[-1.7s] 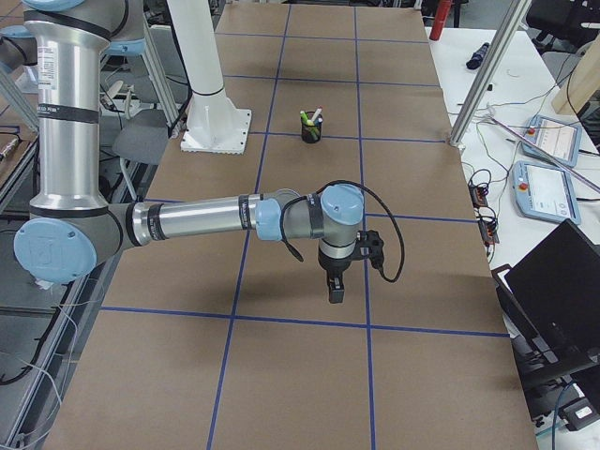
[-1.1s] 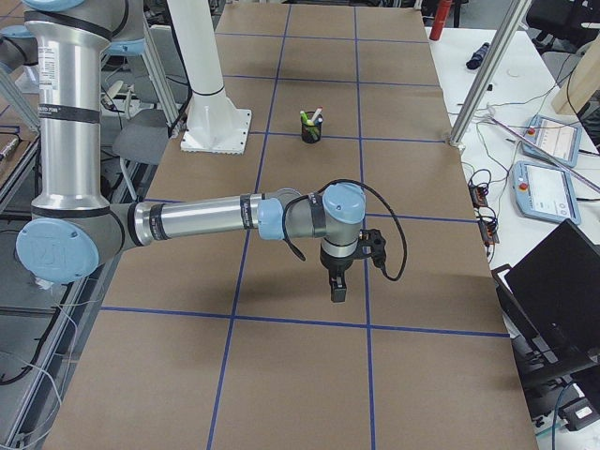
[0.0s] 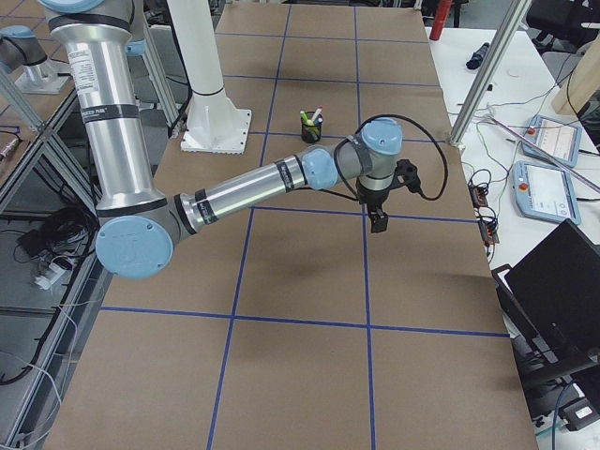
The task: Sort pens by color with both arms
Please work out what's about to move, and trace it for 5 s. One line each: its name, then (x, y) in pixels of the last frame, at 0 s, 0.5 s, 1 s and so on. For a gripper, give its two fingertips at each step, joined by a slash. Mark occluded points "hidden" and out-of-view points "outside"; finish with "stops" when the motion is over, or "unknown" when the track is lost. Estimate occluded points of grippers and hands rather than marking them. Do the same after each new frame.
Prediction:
robot's right gripper: (363, 204)/(375, 230) (368, 155)/(383, 176) (365, 124)/(379, 144) (363, 100)/(375, 119) (356, 85)/(366, 101) (343, 91)/(353, 105) (334, 106)/(345, 117) (327, 114)/(337, 124) (324, 118)/(331, 125) (321, 117)/(328, 124) (317, 116)/(323, 124)

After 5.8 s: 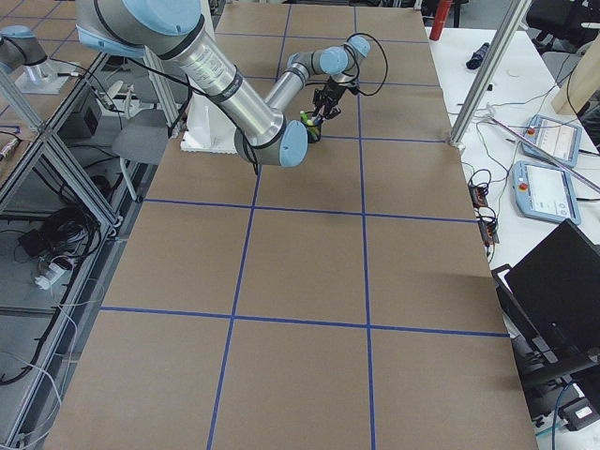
blue highlighter pen: (312, 127) (311, 120) (311, 114) (318, 109) (332, 105) (347, 101) (370, 113) (394, 139) (408, 163) (411, 179) (400, 186)
robot's right gripper: (313, 117)/(319, 124) (314, 117)/(318, 120) (313, 112)/(316, 115) (308, 100)/(310, 103) (311, 83)/(314, 87) (333, 84)/(336, 87) (361, 99)/(363, 102) (388, 132)/(389, 135) (403, 158)/(403, 161) (395, 177)/(394, 180) (385, 180)/(385, 184)

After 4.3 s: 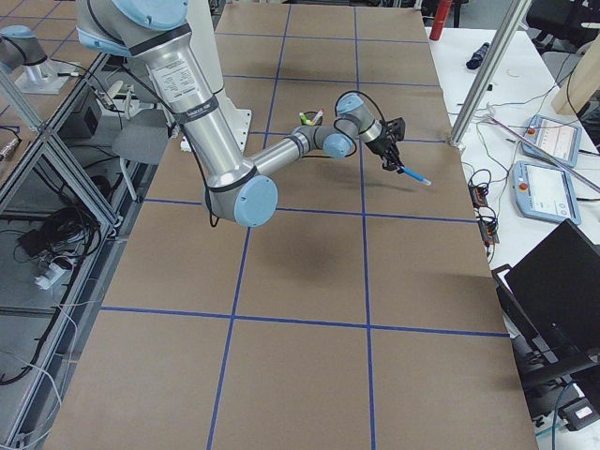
blue highlighter pen: (415, 175) (405, 183) (395, 190) stops
robot's left gripper: outside outside outside outside outside outside outside (358, 1)/(356, 6) (366, 27)/(366, 34) (366, 52)/(366, 63) (367, 66)/(365, 77)
robot's right gripper: (402, 169)/(402, 173) (388, 179)/(387, 182) (384, 177)/(383, 186) (380, 163)/(378, 180) (370, 147)/(367, 164) (351, 124)/(349, 141) (341, 101)/(340, 117) (346, 105)/(349, 121) (354, 114)/(357, 130) (356, 120)/(359, 137) (358, 121)/(362, 137)

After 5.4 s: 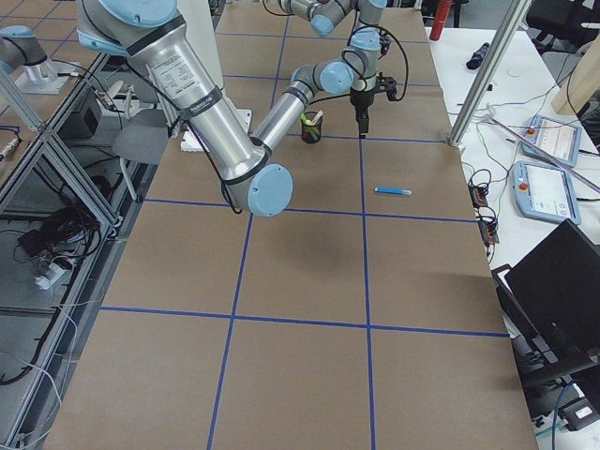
robot's left gripper: (352, 72)/(349, 84) (336, 84)/(333, 96) (329, 92)/(327, 104) (326, 97)/(325, 108) (326, 100)/(325, 110) (324, 103)/(324, 112) (324, 106)/(323, 114) (324, 108)/(324, 116) stops

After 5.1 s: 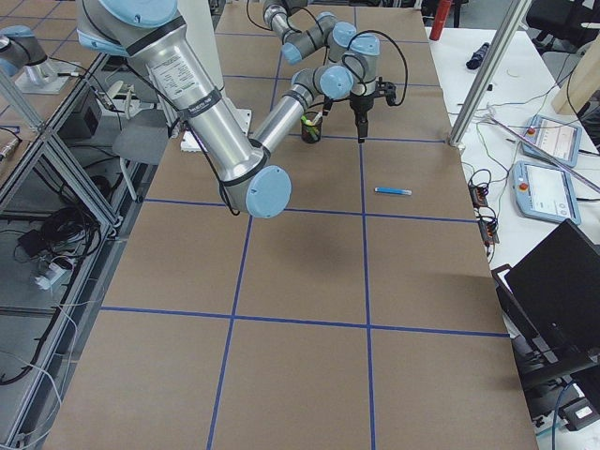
white marker with red cap: (312, 124) (311, 123) (311, 122) (318, 111) (324, 100) (332, 90) (355, 102) (377, 114) (399, 127) (401, 143) (399, 152)
robot's left gripper: (324, 111)/(324, 116) (323, 112)/(322, 116) (319, 112)/(319, 115) (317, 103)/(317, 105) (323, 87)/(323, 89) (339, 77)/(338, 78) (357, 75)/(357, 77) (382, 87)/(383, 88) (400, 108)/(401, 109) (401, 128)/(402, 130) (395, 141)/(396, 143)
robot's right gripper: (358, 126)/(361, 142) (358, 126)/(361, 142) (358, 126)/(361, 142) (358, 125)/(361, 142) (358, 125)/(361, 142) (362, 128)/(365, 145) (371, 136)/(375, 154) (379, 146)/(385, 164) (383, 152)/(390, 171) (382, 155)/(389, 173) (381, 157)/(388, 176)

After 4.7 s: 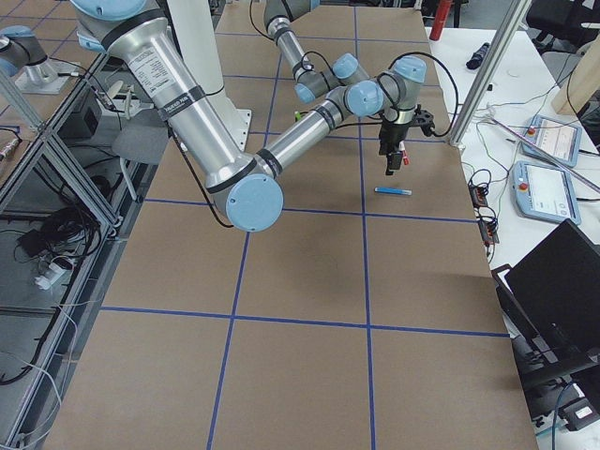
white marker with red cap: (401, 149) (397, 154) (393, 160) (389, 162) stops
robot's left gripper: (399, 134)/(400, 136) (394, 143)/(395, 145) (395, 143)/(396, 146) (391, 140)/(395, 149) (388, 139)/(392, 149) (389, 129)/(392, 139) (389, 104)/(390, 115) (383, 73)/(382, 85) (377, 43)/(372, 56) (369, 32)/(361, 43) (367, 32)/(360, 42)
robot's right gripper: (382, 156)/(388, 175) (381, 157)/(388, 175) (381, 156)/(388, 175) (381, 156)/(387, 174) (381, 155)/(387, 173) (381, 153)/(387, 171) (380, 145)/(385, 165) (378, 131)/(380, 150) (366, 111)/(363, 129) (346, 105)/(341, 121) (323, 109)/(320, 123)

